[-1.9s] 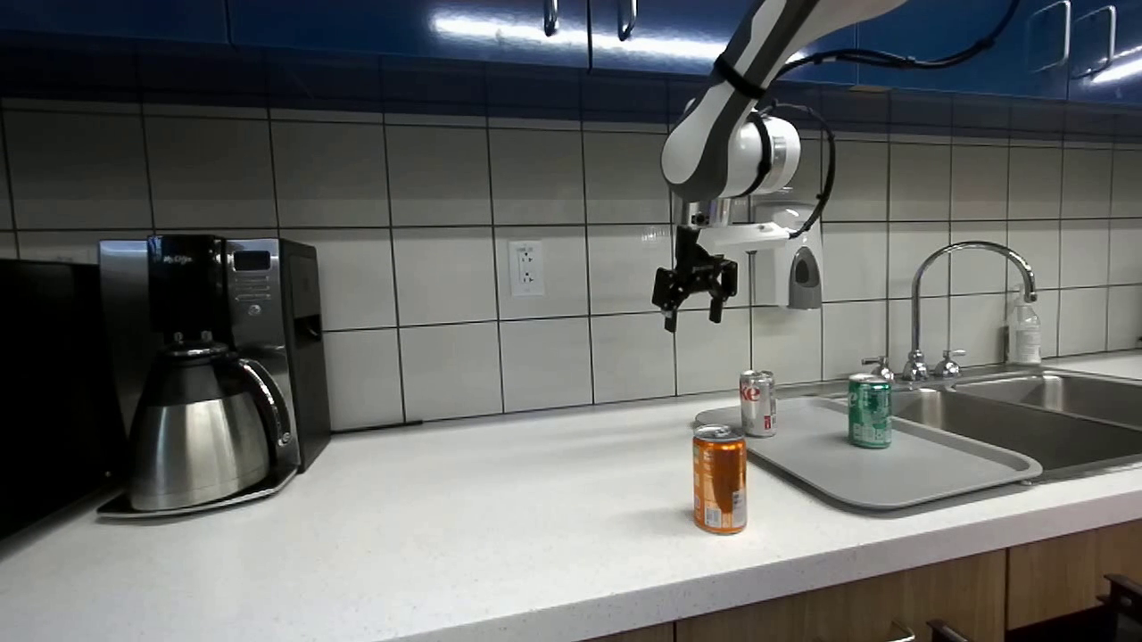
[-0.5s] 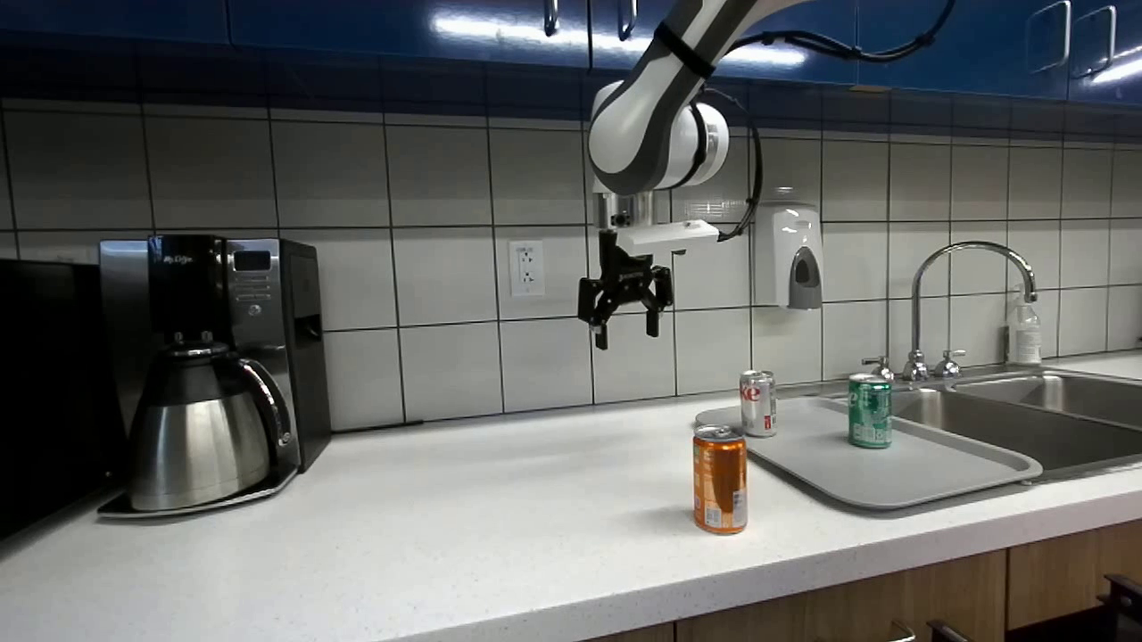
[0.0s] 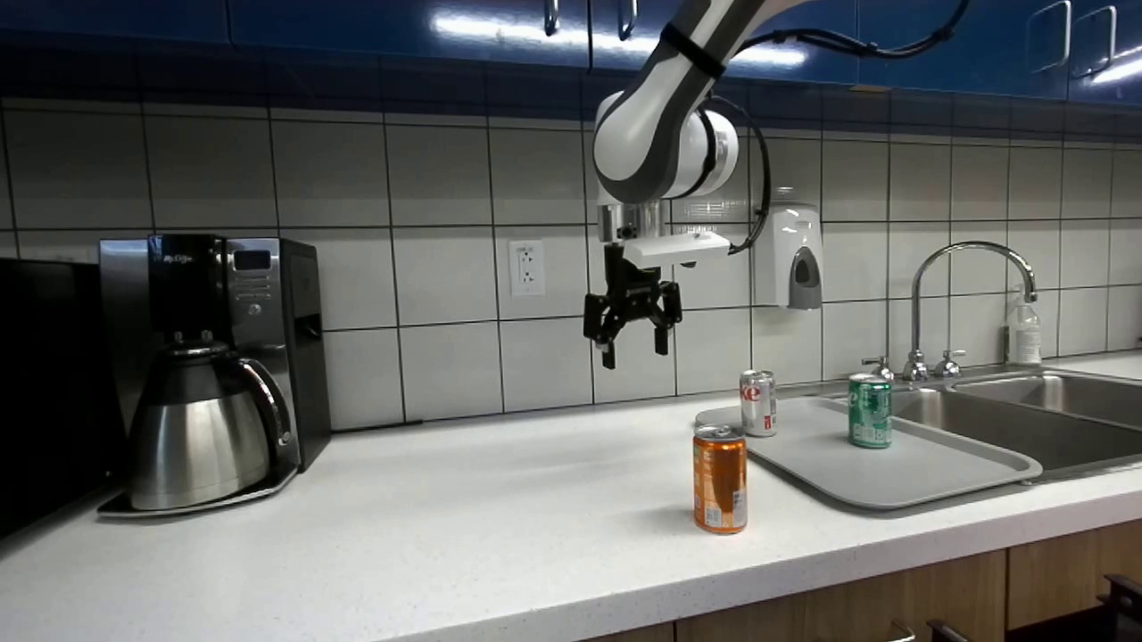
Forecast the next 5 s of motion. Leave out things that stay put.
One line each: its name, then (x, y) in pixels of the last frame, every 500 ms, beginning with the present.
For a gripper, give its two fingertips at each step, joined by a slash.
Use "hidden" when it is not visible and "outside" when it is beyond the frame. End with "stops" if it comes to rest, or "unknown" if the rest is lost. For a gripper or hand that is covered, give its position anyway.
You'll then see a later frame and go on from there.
gripper: (658, 353)/(612, 367) (673, 370)/(624, 384) (680, 387)/(631, 402) (688, 405)/(639, 421) (695, 413)/(646, 430) (705, 425)/(656, 443) (715, 433)/(666, 452) (727, 437)/(677, 457) (735, 441)/(685, 462) (737, 443)/(686, 464) (740, 449)/(692, 469)

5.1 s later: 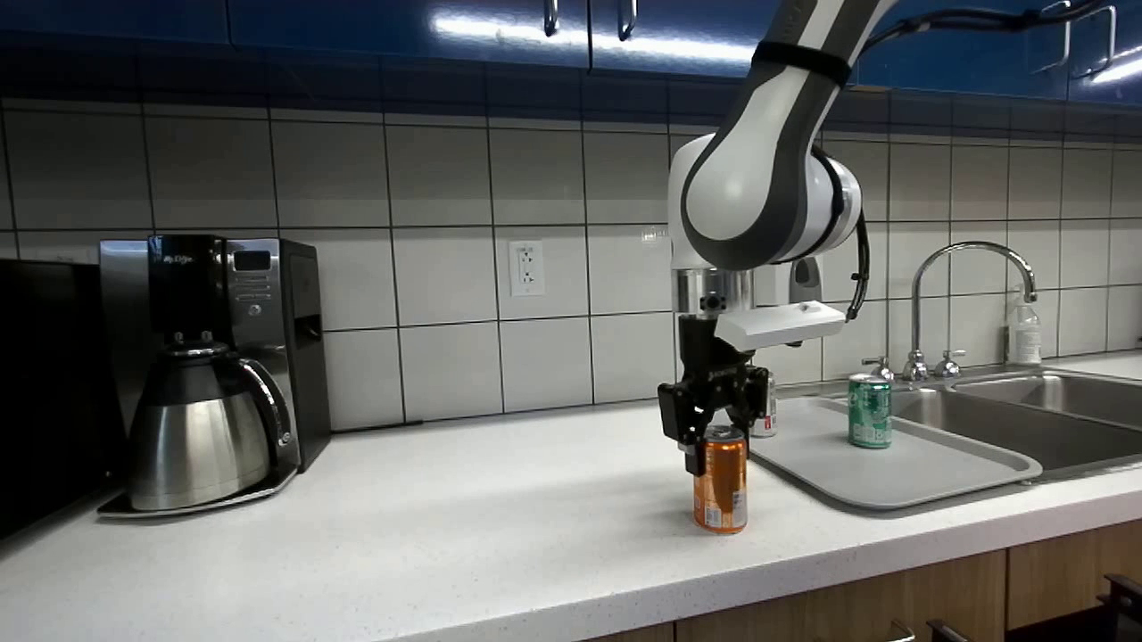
orange soda can: (719, 480) (721, 478) (710, 453) (724, 436) (744, 423) (774, 416) (804, 413) (830, 416) (848, 421) (859, 432) (862, 439)
gripper: (737, 455)/(696, 471) (735, 458)/(700, 472) (725, 435)/(690, 447) (730, 416)/(695, 426) (758, 406)/(725, 416) (789, 400)/(758, 410) (816, 397)/(785, 407) (845, 401)/(814, 410) (862, 405)/(832, 414) (871, 415)/(842, 426) (876, 421)/(845, 432)

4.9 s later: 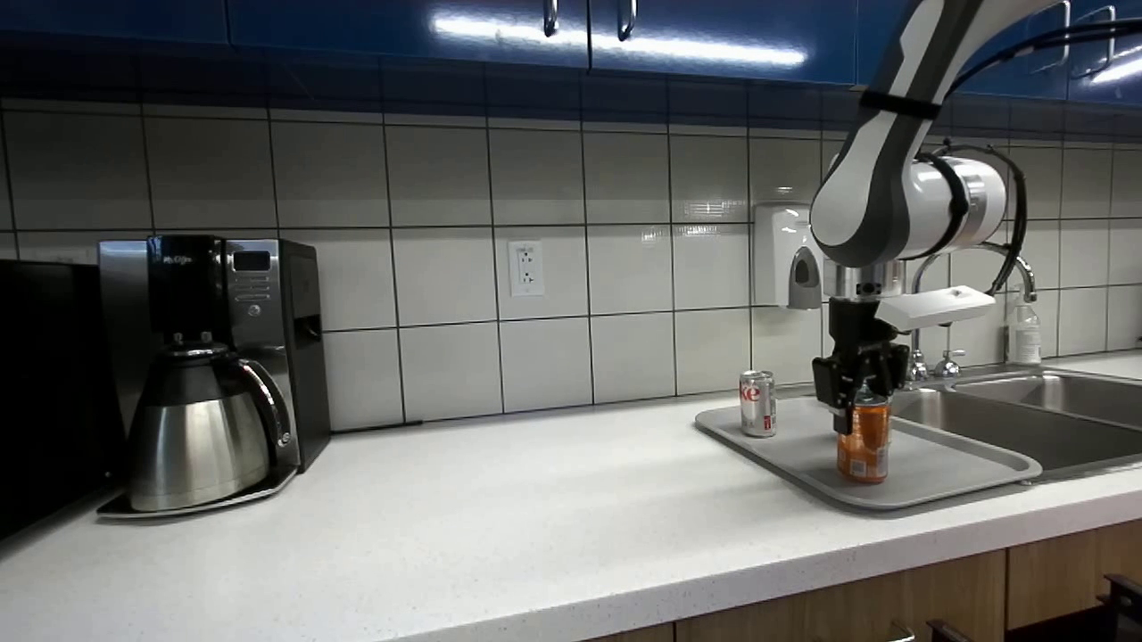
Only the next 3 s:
gripper: (874, 421)/(846, 432) (881, 412)/(839, 428) (872, 400)/(831, 416) (864, 375)/(824, 392) (858, 352)/(819, 370) (855, 335)/(815, 353) (852, 322)/(811, 341)

